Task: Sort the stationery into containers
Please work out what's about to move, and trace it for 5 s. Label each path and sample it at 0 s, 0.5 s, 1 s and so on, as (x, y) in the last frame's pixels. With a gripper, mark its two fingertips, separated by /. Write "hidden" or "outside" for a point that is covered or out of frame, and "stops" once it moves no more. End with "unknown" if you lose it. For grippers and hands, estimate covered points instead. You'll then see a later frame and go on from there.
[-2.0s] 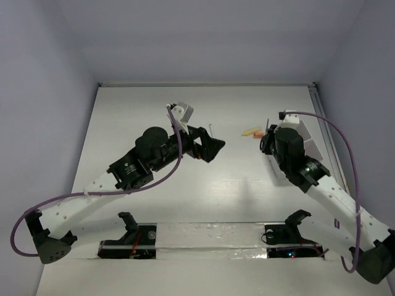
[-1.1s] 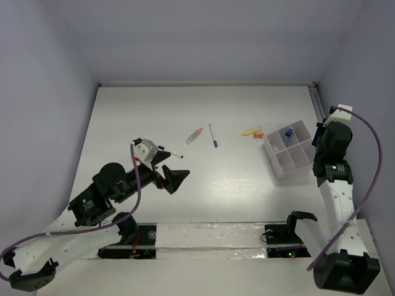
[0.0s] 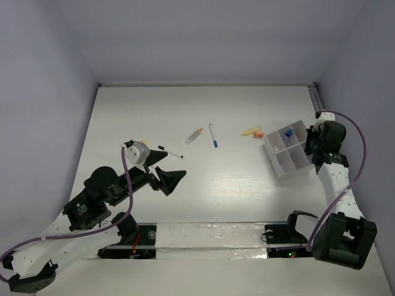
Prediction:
black-capped marker: (171, 152) (171, 152) (171, 152) (171, 152) (171, 152) (169, 154) (181, 152) (245, 136) hidden hidden hidden
robot's left gripper: (169, 153)/(186, 171) (169, 153)/(187, 171) (164, 146)/(185, 158) (142, 138)/(166, 140) (125, 134)/(150, 131) (125, 134)/(150, 131) (126, 134)/(151, 131) (133, 135)/(157, 136) (139, 138)/(163, 144) stops
robot's right gripper: (309, 141)/(309, 141) (306, 137)/(320, 138) (253, 123)/(261, 122) (197, 140)/(200, 138) (166, 145)/(172, 140) (161, 153)/(164, 149) (165, 151)/(165, 151) (229, 111)/(229, 111) (297, 134)/(297, 134) (296, 140)/(296, 140) (292, 144)/(293, 144)

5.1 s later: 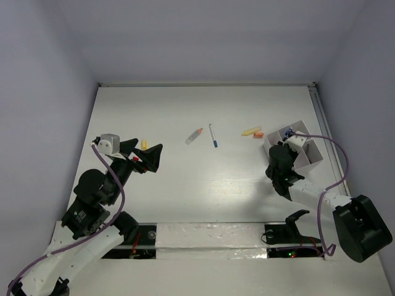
blue-capped marker: (213, 136) (213, 136) (213, 136) (213, 136) (211, 135) (223, 133) (244, 129) hidden hidden hidden hidden
robot's right gripper: (291, 144)/(294, 146) (285, 130)/(292, 133) (227, 121)/(236, 120) (205, 129)/(212, 127) (207, 129)/(210, 128) (212, 128)/(212, 128) (261, 118)/(261, 118) (297, 135)/(297, 135) (293, 142)/(293, 142) (289, 144)/(291, 144) (277, 137)/(284, 139)

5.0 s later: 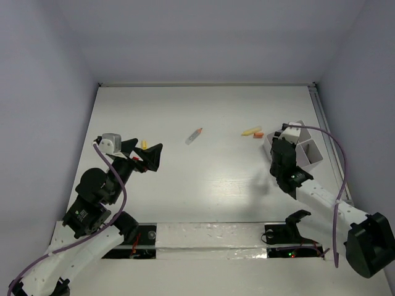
red-capped marker: (147, 163) (147, 163) (147, 163) (147, 163) (147, 163) (158, 169) (192, 166) (245, 135) (251, 139) (247, 144) (245, 146)
robot's left gripper: (138, 138)/(162, 143) (124, 136)/(149, 136) (102, 141)/(127, 133) (102, 140)/(127, 132) (104, 139)/(129, 132) (106, 139)/(131, 132) (106, 139)/(131, 133) (173, 135)/(189, 140) (233, 153)/(246, 163) (248, 148)/(256, 154) (249, 152)/(250, 153)
robot's right gripper: (280, 139)/(287, 140) (181, 136)/(186, 133) (139, 155)/(142, 150) (136, 161)/(140, 155) (136, 162)/(137, 160) (145, 166)/(145, 165) (180, 158)/(181, 157) (246, 119)/(247, 119) (249, 126)/(250, 126) (242, 133)/(243, 132) (243, 134)/(246, 134)

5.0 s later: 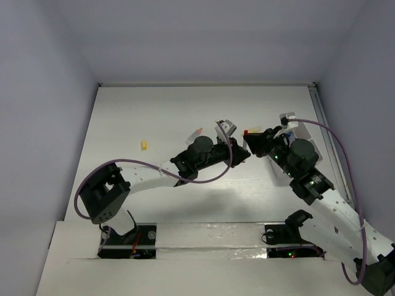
red-capped marker: (245, 146) (239, 150) (239, 150) (246, 144) hidden hidden hidden (285, 162) stops
robot's left gripper: (249, 152)/(250, 153) (242, 156)/(243, 158) (241, 156)/(242, 158) (216, 149)/(233, 166) (192, 155)/(209, 169) (190, 155)/(207, 167) (189, 155)/(208, 166) (182, 153)/(202, 161) (177, 153)/(198, 158) (180, 154)/(200, 160) (181, 154)/(202, 160)
robot's right gripper: (243, 134)/(246, 134) (235, 141)/(243, 137) (235, 144)/(237, 143) (250, 132)/(252, 132) (287, 146)/(289, 146) (292, 149)/(294, 149) (280, 143)/(293, 146) (234, 125)/(246, 126) (231, 126)/(241, 127) (249, 128)/(257, 131) (245, 130)/(254, 134)

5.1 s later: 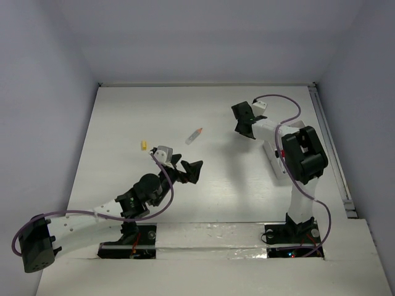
yellow highlighter: hidden hidden hidden hidden hidden (221, 147) (216, 154) (212, 155) (204, 153) (193, 148) (191, 146)
robot's left gripper: (181, 154)/(201, 160) (181, 154)/(201, 160) (182, 154)/(202, 161) (181, 153)/(202, 159) (182, 153)/(202, 159) (191, 135)/(205, 135) (208, 149)/(218, 148) (210, 145)/(212, 145) (199, 141)/(200, 140) (186, 136)/(187, 137) (185, 135)/(185, 136)
robot's right gripper: (244, 129)/(253, 133) (244, 130)/(250, 133) (242, 127)/(250, 131) (247, 126)/(250, 127) (236, 130)/(240, 130) (222, 152)/(225, 150) (213, 160)/(216, 158) (213, 162)/(215, 159) (206, 165)/(218, 153) (193, 156)/(199, 146) (191, 153)/(192, 148)

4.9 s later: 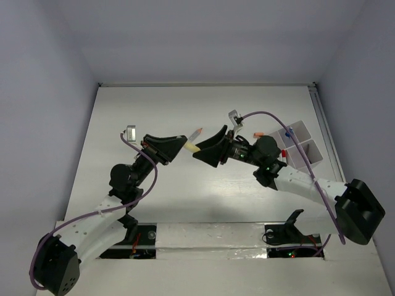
yellow highlighter: (191, 147) (191, 149) (193, 155) (194, 164) (194, 177) (194, 185) (193, 191) (193, 192) (193, 192) (193, 186) (194, 177)
robot's left gripper: (184, 136)/(185, 136) (187, 136)/(187, 137) (185, 138)/(187, 140) (176, 152)/(187, 159) (189, 180)/(193, 185) (191, 190)/(192, 192) (189, 193)/(190, 195) (191, 194)/(191, 196) (191, 194)/(191, 195) (191, 193)/(192, 195) (191, 183)/(193, 184)
robot's right gripper: (193, 153)/(194, 146) (191, 151)/(191, 149) (190, 150)/(191, 148) (201, 176)/(201, 174) (202, 186)/(202, 184) (196, 188)/(195, 186) (196, 195)/(196, 194) (196, 195)/(196, 194) (196, 194)/(195, 192) (196, 192)/(195, 191) (201, 168)/(199, 156)

